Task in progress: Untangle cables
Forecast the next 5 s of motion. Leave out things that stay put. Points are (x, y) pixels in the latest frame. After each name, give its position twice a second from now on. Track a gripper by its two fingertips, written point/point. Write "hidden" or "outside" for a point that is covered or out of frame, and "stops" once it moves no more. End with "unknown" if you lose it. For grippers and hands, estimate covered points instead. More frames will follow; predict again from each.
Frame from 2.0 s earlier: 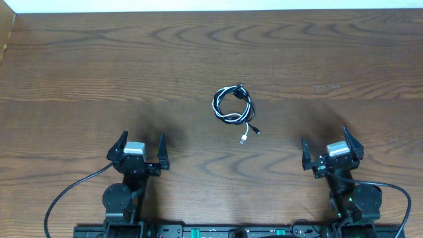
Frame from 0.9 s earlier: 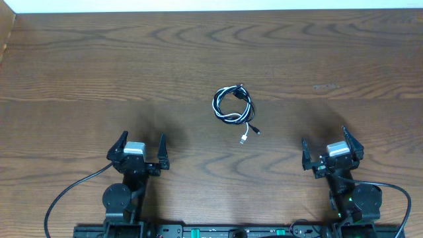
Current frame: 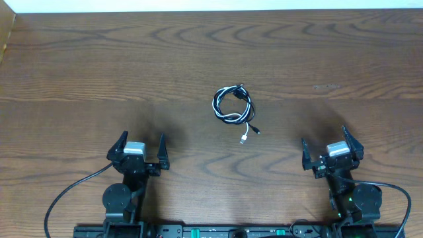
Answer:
robot's left gripper: (128, 133)/(163, 136) (128, 133)/(163, 136) (128, 133)/(163, 136) (128, 131)/(163, 134) (128, 108)/(165, 113) (150, 94)/(182, 103) (152, 89)/(184, 93) (171, 89)/(199, 85) (198, 89)/(222, 83) (203, 103)/(225, 101) (205, 98)/(223, 99)
robot's right gripper: (303, 138)/(341, 128) (303, 138)/(341, 128) (303, 138)/(341, 128) (303, 138)/(341, 128) (303, 138)/(340, 128) (303, 138)/(340, 128) (303, 138)/(340, 128) (303, 138)/(340, 128) (295, 142)/(331, 128) (280, 155)/(307, 136) (277, 137)/(302, 120)

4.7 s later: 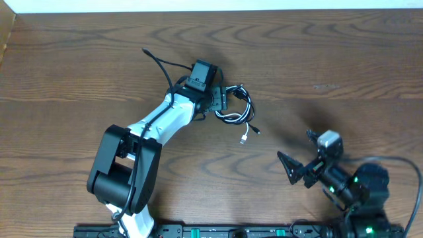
black cable: (235, 106) (235, 106) (235, 106) (244, 104) (255, 105) (268, 110) (267, 111) (265, 114) (262, 118) (259, 118) (252, 107)
white cable: (233, 108) (233, 108) (233, 108) (242, 105) (253, 106) (266, 110) (265, 111) (262, 114) (260, 118) (257, 119) (250, 108)
robot's left gripper: (201, 99)/(223, 98) (209, 99)/(226, 101) (212, 100)/(224, 101) (220, 102)/(221, 102) (240, 94)/(241, 94) (249, 100)/(250, 100) (250, 101)/(251, 101) (249, 100)/(250, 100) (250, 100)/(250, 100) (250, 100)/(250, 100) (250, 93)/(250, 93)
robot's right gripper: (279, 151)/(305, 132) (275, 132)/(300, 113) (275, 132)/(299, 113) (279, 128)/(297, 115) (284, 106)/(296, 103) (284, 106)/(291, 105) (285, 107)/(288, 107) (278, 113)/(278, 113) (274, 116)/(280, 116) (269, 121)/(274, 121) (286, 134)/(286, 134)

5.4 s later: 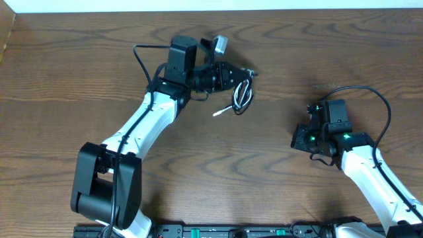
black cable: (243, 93) (254, 93) (254, 95) (256, 96) (262, 94) (276, 96) (283, 102) (271, 109) (262, 115) (265, 112) (269, 108)
white cable: (241, 93) (251, 89) (250, 93) (251, 94) (258, 92) (273, 95) (282, 101) (272, 108) (264, 114) (266, 112) (270, 108)
robot's left gripper: (248, 72)/(249, 72) (254, 66)/(255, 66) (255, 69)/(255, 69) (257, 66)/(257, 65) (259, 64)/(260, 63) (224, 73)/(224, 73) (235, 77)/(244, 74) (234, 78)/(243, 77) (246, 96)/(252, 96) (244, 105)/(245, 105) (241, 108)/(242, 108)
robot's right gripper: (294, 137)/(296, 138) (277, 91)/(289, 90) (270, 90)/(280, 89) (257, 91)/(267, 92) (258, 93)/(258, 93) (297, 99)/(297, 99) (294, 100)/(294, 100) (286, 105)/(286, 105) (282, 107)/(282, 107) (283, 107)/(283, 107) (281, 101)/(281, 101)

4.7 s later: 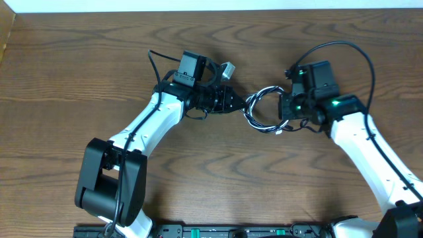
black cable: (267, 110) (271, 107) (243, 119) (252, 103) (254, 101) (256, 101) (259, 105) (263, 110) (272, 108) (269, 113) (272, 117)
white cable: (267, 110) (272, 106) (241, 121) (249, 102) (250, 101) (253, 101) (259, 105) (265, 110) (274, 107) (268, 112) (270, 116)
robot's left gripper: (244, 105)/(244, 105) (240, 109)/(240, 109) (228, 108)/(228, 108) (256, 87)/(257, 87) (264, 72)/(265, 72) (265, 69)/(265, 68) (260, 66)/(260, 65) (231, 109)/(233, 108) (217, 96)/(226, 94) (250, 119)/(260, 126) (253, 129)/(262, 138)
robot's right gripper: (282, 103)/(282, 103) (291, 95)/(291, 95) (298, 90)/(298, 90) (272, 91)/(279, 92) (266, 94)/(277, 94) (252, 95)/(261, 94) (267, 101)/(267, 101) (282, 105)/(282, 105) (290, 103)/(290, 103) (279, 108)/(279, 108) (278, 112)/(278, 112)

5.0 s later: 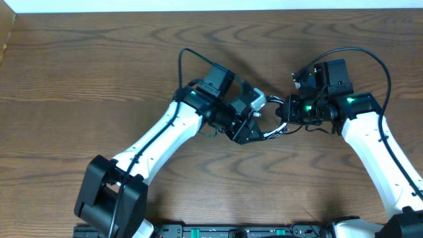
black cable: (272, 117) (272, 117) (273, 117) (275, 116) (274, 111) (273, 108) (273, 110) (271, 113) (268, 115) stops
white cable: (270, 116) (271, 117) (272, 117) (274, 114) (273, 109) (273, 107) (273, 109) (270, 112) (267, 114) stops
robot's left gripper: (253, 129)/(262, 138) (257, 135)/(264, 144) (261, 132)/(267, 140) (266, 133)/(267, 135) (270, 135)/(272, 138) (265, 127)/(272, 133) (246, 121)/(255, 126) (252, 129)/(259, 136) (252, 127)/(260, 136) (260, 136)/(261, 136) (247, 113)/(247, 113)
robot's right gripper: (278, 112)/(278, 112) (278, 112)/(278, 112) (277, 111)/(277, 111) (278, 111)/(278, 111) (277, 105)/(277, 105) (274, 106)/(274, 106) (275, 114)/(275, 114) (260, 113)/(260, 113) (262, 112)/(262, 112) (265, 110)/(265, 110) (284, 115)/(284, 115)

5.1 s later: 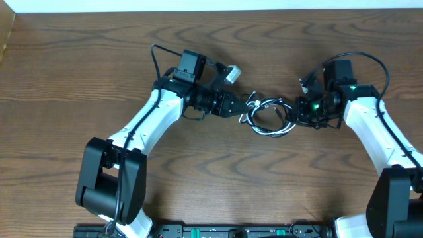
black cable: (270, 116) (267, 111) (270, 103) (263, 103) (264, 108) (265, 110) (266, 107) (266, 109) (268, 111) (269, 111) (273, 111)
white cable: (268, 116) (261, 108) (267, 105) (262, 99) (264, 103) (265, 105) (265, 102) (265, 104) (266, 106) (268, 106) (272, 106)
robot's left gripper: (247, 110)/(247, 110) (214, 85)/(215, 85) (215, 101)/(221, 98) (224, 82)/(231, 82) (249, 80)/(259, 81) (253, 86)/(264, 87) (250, 102)/(261, 104) (249, 114)/(256, 118) (255, 125)/(261, 133) (257, 120)/(264, 128) (266, 126)/(271, 133)
robot's right gripper: (288, 118)/(288, 118) (293, 112)/(293, 112) (279, 93)/(279, 93) (275, 86)/(275, 86) (273, 94)/(273, 94) (273, 96)/(273, 96) (272, 90)/(272, 90) (272, 96)/(272, 96) stops

